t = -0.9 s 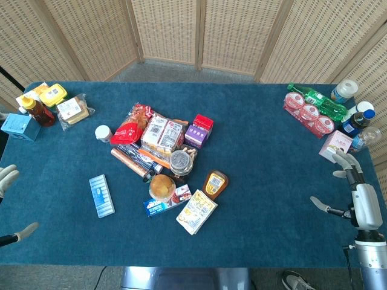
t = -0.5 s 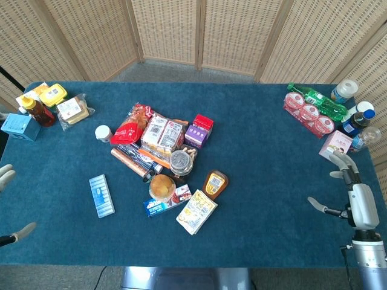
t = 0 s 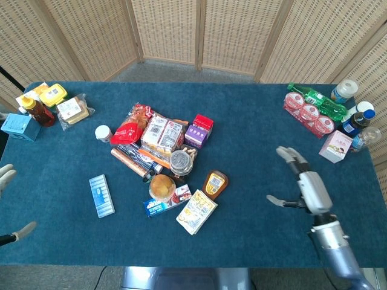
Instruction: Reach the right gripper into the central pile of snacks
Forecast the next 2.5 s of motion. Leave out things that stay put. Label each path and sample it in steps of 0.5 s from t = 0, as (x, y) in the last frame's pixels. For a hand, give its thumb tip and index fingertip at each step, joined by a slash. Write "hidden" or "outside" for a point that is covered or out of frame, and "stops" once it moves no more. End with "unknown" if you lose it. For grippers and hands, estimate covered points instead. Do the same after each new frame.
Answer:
left robot hand: (36, 223)/(16, 172) (34, 220)/(13, 169) (31, 215)/(8, 165) (31, 210)/(10, 159) stops
right robot hand: (267, 196)/(276, 150) (220, 191)/(219, 145) (200, 179)/(198, 134) (186, 175)/(184, 133) (182, 174)/(180, 144) (181, 173)/(181, 149)

